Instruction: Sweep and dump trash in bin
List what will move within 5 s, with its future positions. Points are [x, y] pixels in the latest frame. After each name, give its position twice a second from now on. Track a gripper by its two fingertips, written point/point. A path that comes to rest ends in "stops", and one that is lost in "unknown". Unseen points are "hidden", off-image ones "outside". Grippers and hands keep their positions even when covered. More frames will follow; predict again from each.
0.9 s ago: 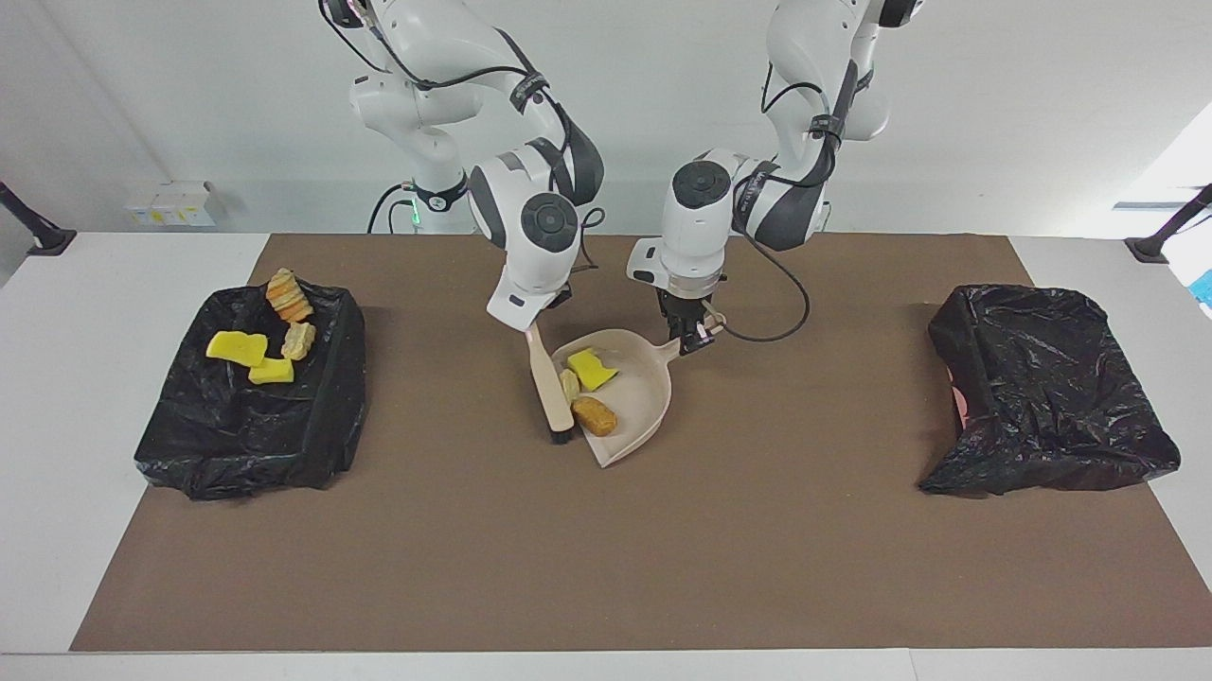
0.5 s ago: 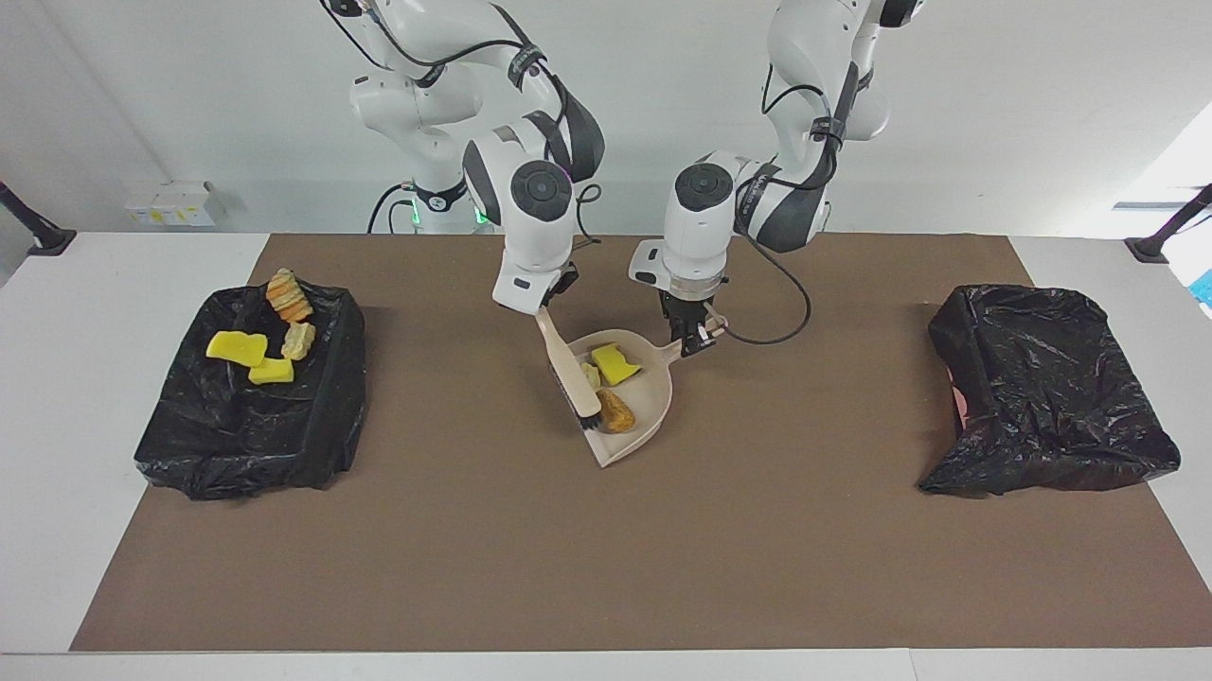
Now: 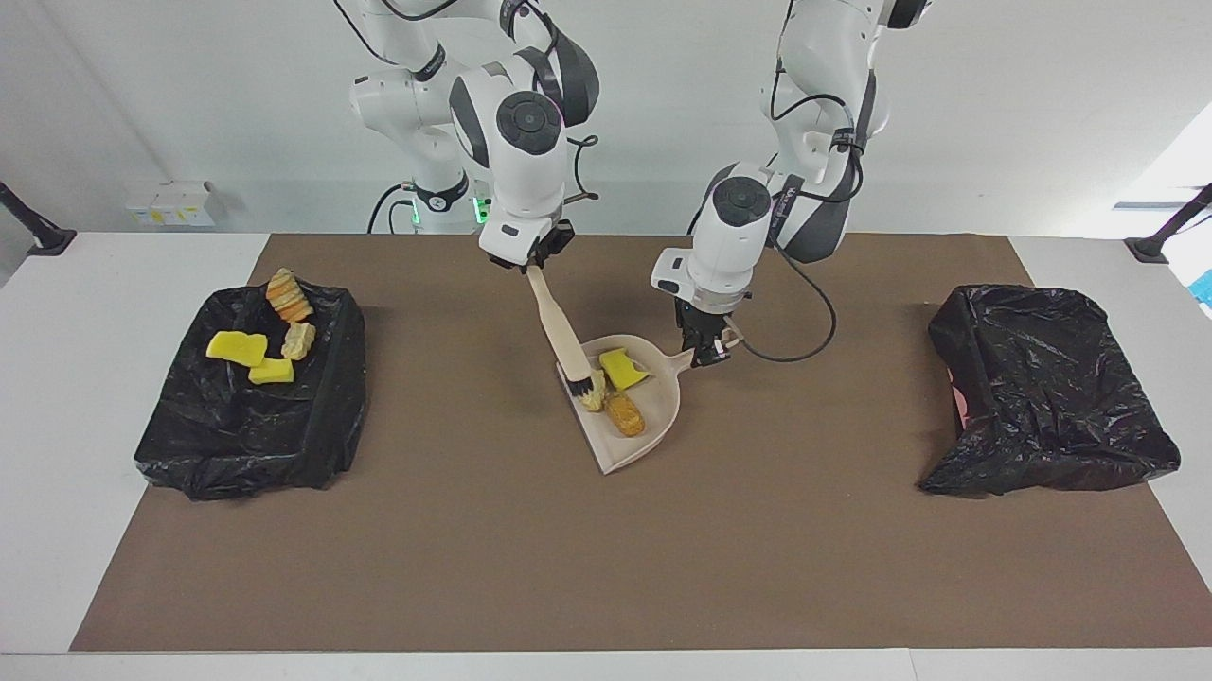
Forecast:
beige hand brush: [561, 335] [568, 323] [602, 305] [623, 291] [631, 283] stops
beige dustpan: [627, 395] [651, 406] [710, 407] [836, 392] [958, 365] [1065, 345] [1112, 351] [1139, 337] [1163, 309] [1066, 332] [965, 354]
yellow sponge piece: [621, 369] [646, 379] [706, 375] [828, 361] [946, 336] [1052, 318] [1094, 328] [1081, 351] [1072, 359] stops
orange-brown nugget: [623, 412] [648, 425] [710, 428] [836, 413] [960, 385] [1068, 364] [1069, 382] [1040, 396] stops
pale pastry piece: [593, 390] [614, 397] [670, 393] [794, 378] [913, 350] [1014, 331] [1033, 341] [1008, 350] [998, 352] hidden hidden
robot's left gripper: [687, 353]/[695, 366] [718, 369]/[726, 384] [789, 365]/[799, 381] [926, 357]/[937, 374] [1046, 328]/[1059, 344] [1162, 296]/[1177, 311] outside outside outside [1154, 265]/[1169, 280] [1037, 282]/[1055, 296]
robot's right gripper: [524, 270]/[537, 266] [551, 259]/[565, 258] [592, 248]/[606, 248] [611, 232]/[624, 232] [624, 235]/[636, 235] [619, 235]/[631, 235] [619, 233]/[635, 233] [608, 246]/[644, 248] [560, 284]/[609, 293] [458, 298]/[516, 307] [393, 255]/[458, 264]

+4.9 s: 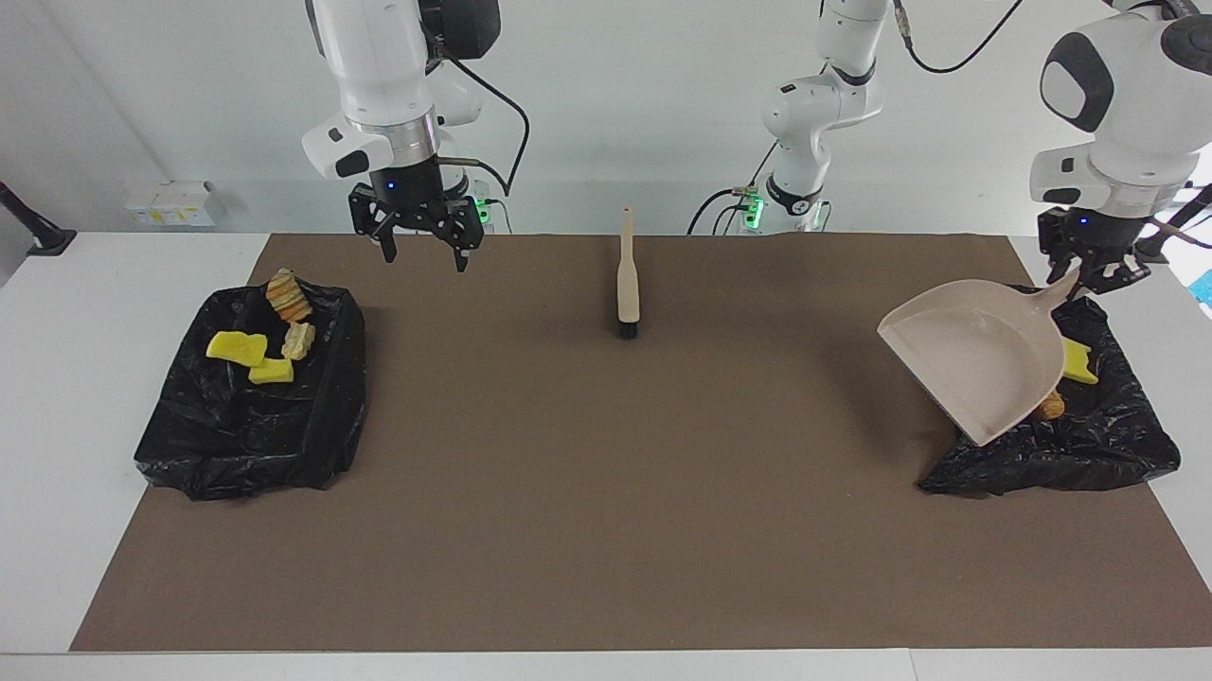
beige dustpan: [981, 352] [860, 368] [741, 375] [662, 415] [622, 437] stops
robot's left gripper: [1056, 281]/[1074, 295] [903, 286]/[923, 295] [753, 292]/[772, 297] [649, 343]/[667, 347] [621, 364]/[638, 366] [619, 367]/[666, 371] [727, 380]/[786, 381] [830, 347]/[893, 353] [892, 287]/[959, 294] [913, 259]/[980, 264] [915, 245]/[983, 251]
robot's right gripper: [394, 259]/[459, 268] [364, 230]/[430, 242] [309, 208]/[379, 218] [300, 210]/[369, 221] stops

